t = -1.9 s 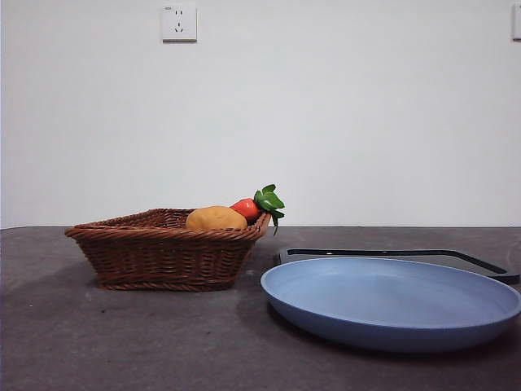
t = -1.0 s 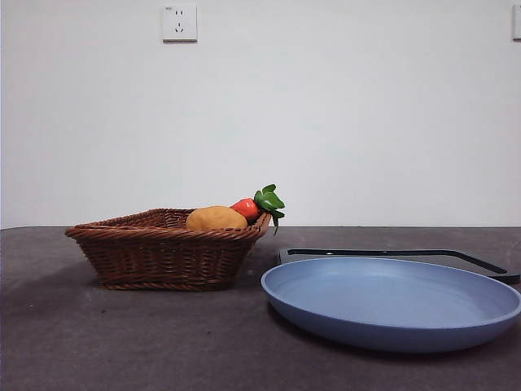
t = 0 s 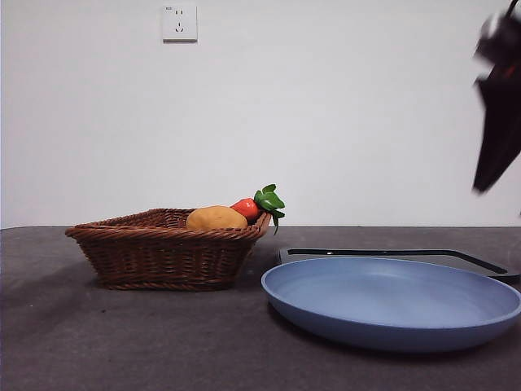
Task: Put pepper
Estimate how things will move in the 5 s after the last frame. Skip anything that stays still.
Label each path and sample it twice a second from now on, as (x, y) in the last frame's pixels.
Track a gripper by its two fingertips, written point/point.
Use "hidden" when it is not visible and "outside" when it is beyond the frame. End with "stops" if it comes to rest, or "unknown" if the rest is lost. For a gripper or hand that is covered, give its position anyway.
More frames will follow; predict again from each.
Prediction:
blue plate: (392, 304) (389, 304) (400, 253) (427, 133) (442, 70) (443, 71) (443, 71) (440, 78) (408, 115) (355, 157) (343, 154)
green pepper: hidden hidden hidden hidden hidden hidden hidden (174, 201) (217, 128) (294, 106) (309, 139)
brown wicker basket: (168, 250) (168, 250) (168, 250) (168, 250) (168, 250) (168, 250) (173, 250) (179, 251) stops
yellow-brown potato: (217, 222) (217, 222) (217, 222) (217, 222) (217, 222) (217, 222) (223, 218) (212, 215) (189, 219) (198, 222) (200, 224)
left gripper: outside outside (32, 85)/(82, 51) (93, 132)/(143, 111) (143, 215)/(192, 207) (139, 257)/(189, 252) (147, 253)/(185, 248) (159, 214)/(183, 208) (203, 149)/(228, 139) (274, 130)/(303, 120) (280, 153)/(318, 150)
right gripper: (477, 192)/(519, 215) (473, 267)/(491, 280) (482, 236)/(491, 245) outside outside outside outside outside outside (438, 149)/(445, 154) (428, 146)/(434, 151)

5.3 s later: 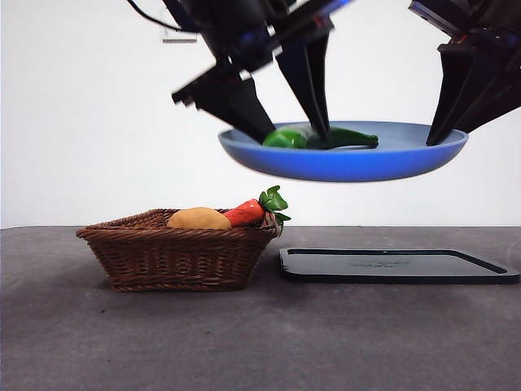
blue plate: (344, 152) (363, 150) (380, 204) (388, 249) stops
green pepper: (316, 138) (341, 140) (363, 196) (376, 241) stops
right gripper: (429, 145)/(436, 151) (445, 147)/(451, 152) (454, 207)/(461, 212) (456, 247)/(470, 255) (462, 150)/(488, 165) outside outside outside outside outside outside

